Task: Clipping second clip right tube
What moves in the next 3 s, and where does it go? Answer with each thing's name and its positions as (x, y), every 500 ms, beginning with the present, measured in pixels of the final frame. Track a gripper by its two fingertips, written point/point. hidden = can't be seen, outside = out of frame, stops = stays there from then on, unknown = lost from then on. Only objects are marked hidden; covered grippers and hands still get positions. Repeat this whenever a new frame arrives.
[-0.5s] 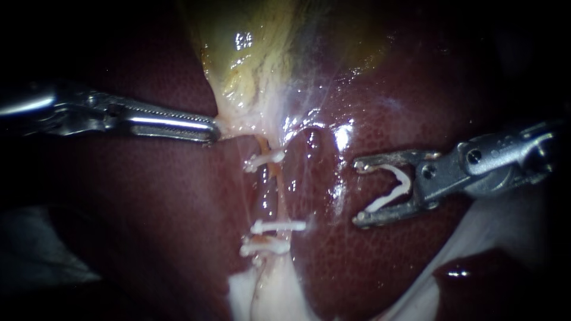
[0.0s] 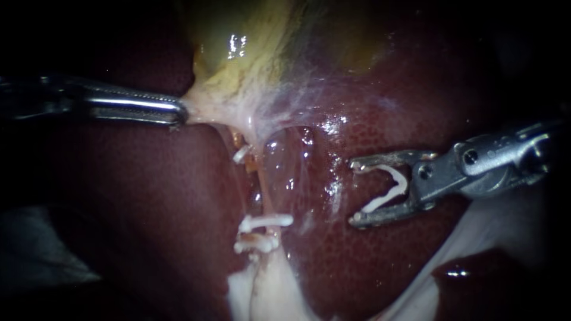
white surgical clip: (385, 188) (336, 193) (296, 202) (268, 217) (259, 225) stops
right gripper: (351, 164)/(351, 221) (307, 173)/(302, 222) (269, 185)/(263, 227) (238, 203)/(236, 240) (226, 212)/(228, 252) (225, 228)/(227, 246) (226, 228)/(228, 241)

